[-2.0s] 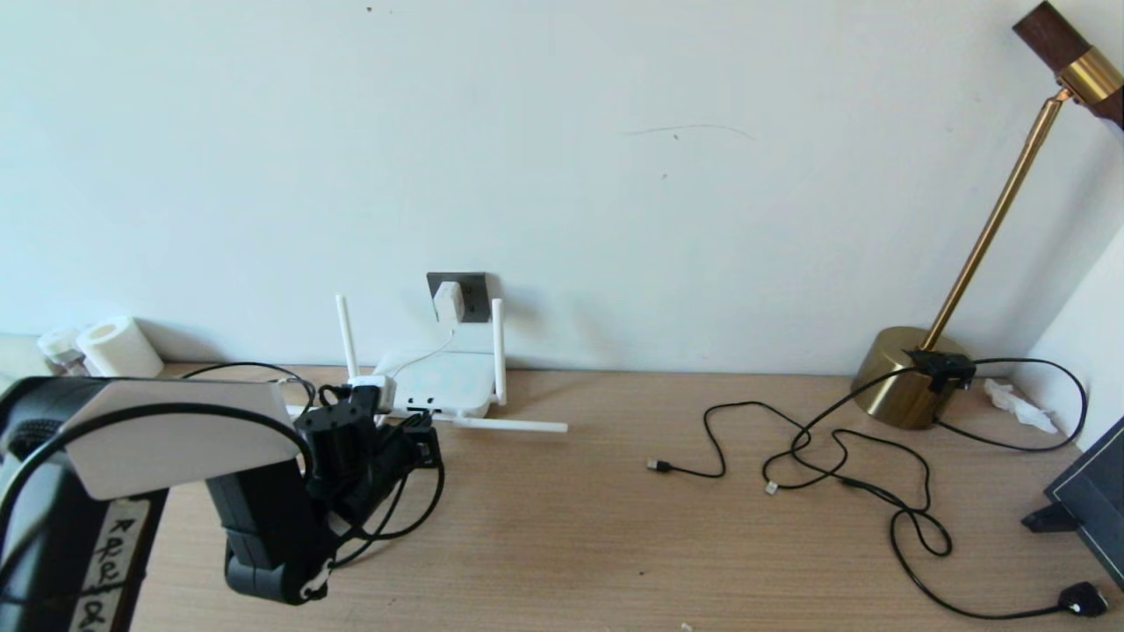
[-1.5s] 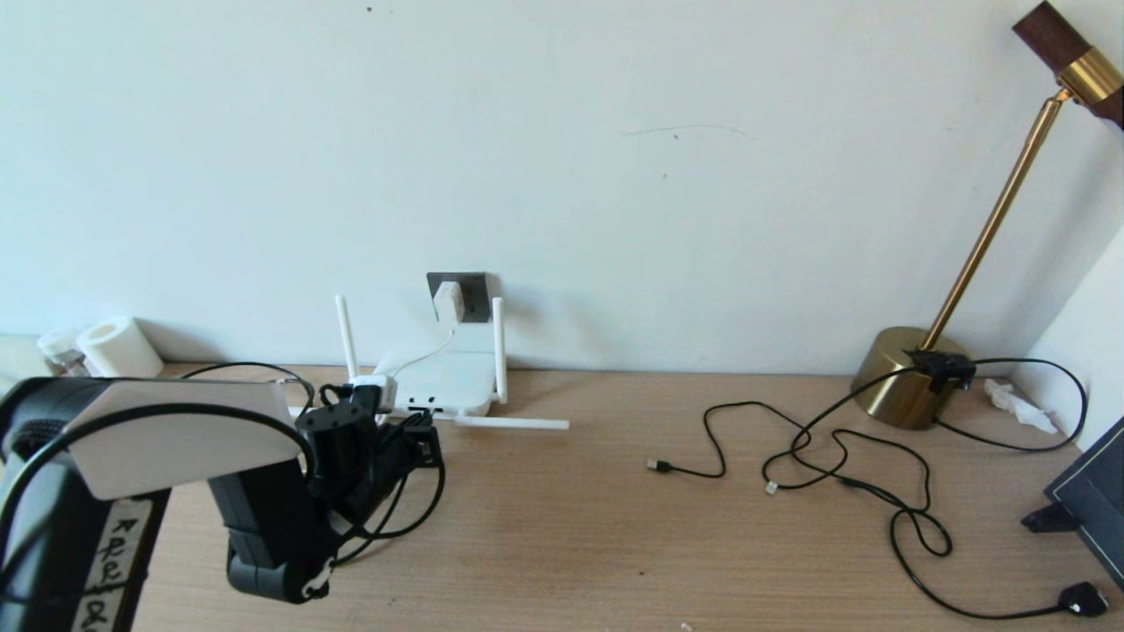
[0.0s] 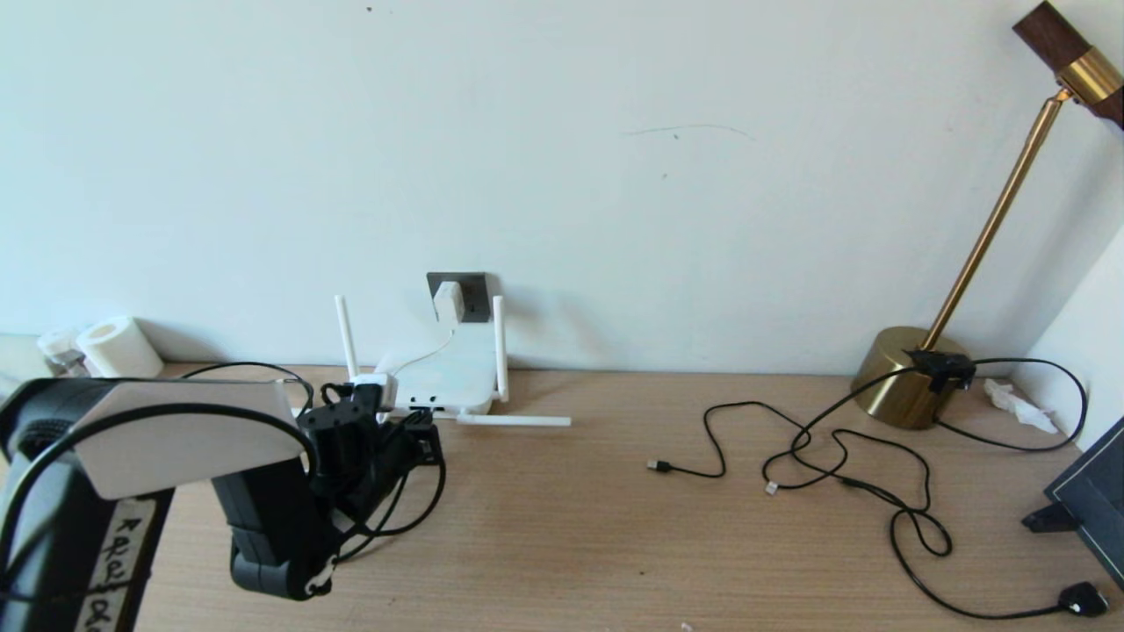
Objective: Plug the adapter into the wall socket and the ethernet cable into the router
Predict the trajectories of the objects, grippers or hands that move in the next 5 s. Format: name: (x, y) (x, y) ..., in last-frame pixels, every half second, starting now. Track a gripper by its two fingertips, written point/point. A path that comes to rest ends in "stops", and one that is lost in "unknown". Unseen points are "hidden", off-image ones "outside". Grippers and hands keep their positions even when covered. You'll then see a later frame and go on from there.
robot's left gripper: (420, 412)/(424, 412) (421, 412)/(425, 412) (422, 411)/(426, 411) (423, 408)/(427, 408) (423, 407)/(427, 407) (423, 406)/(427, 407) (423, 400)/(426, 400) (419, 397)/(421, 397) (418, 400)/(420, 401) (417, 396)/(419, 396) (403, 352)/(406, 352)

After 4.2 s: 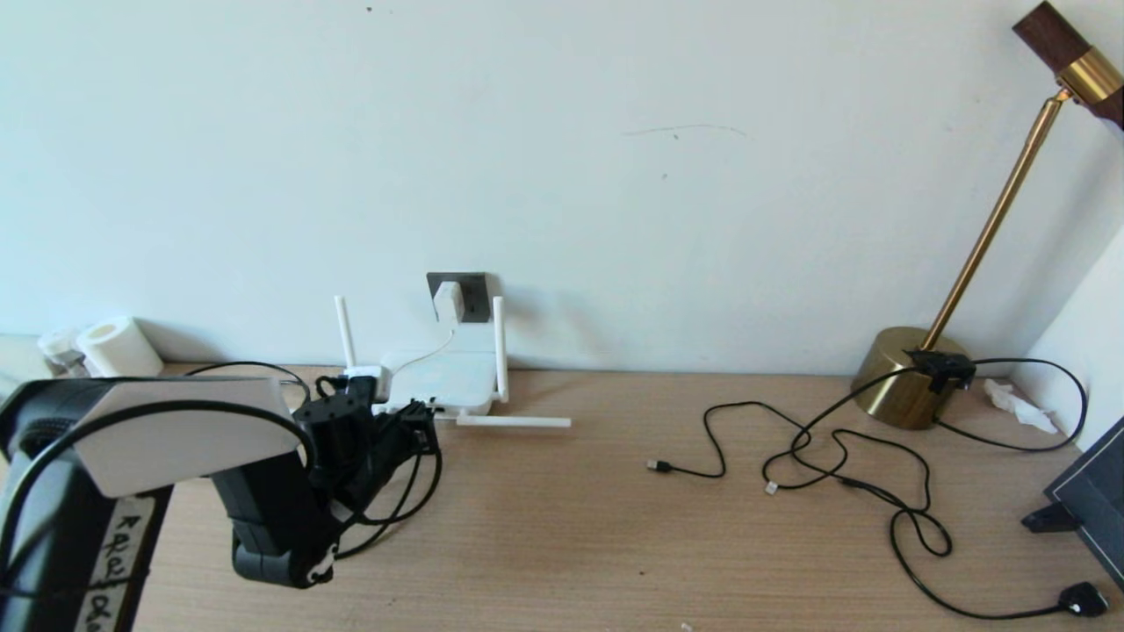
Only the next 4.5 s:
robot's left gripper: (417, 402)/(419, 402) (414, 382)/(416, 382) (384, 326)/(386, 326) (161, 274)/(165, 274) outside outside outside stops

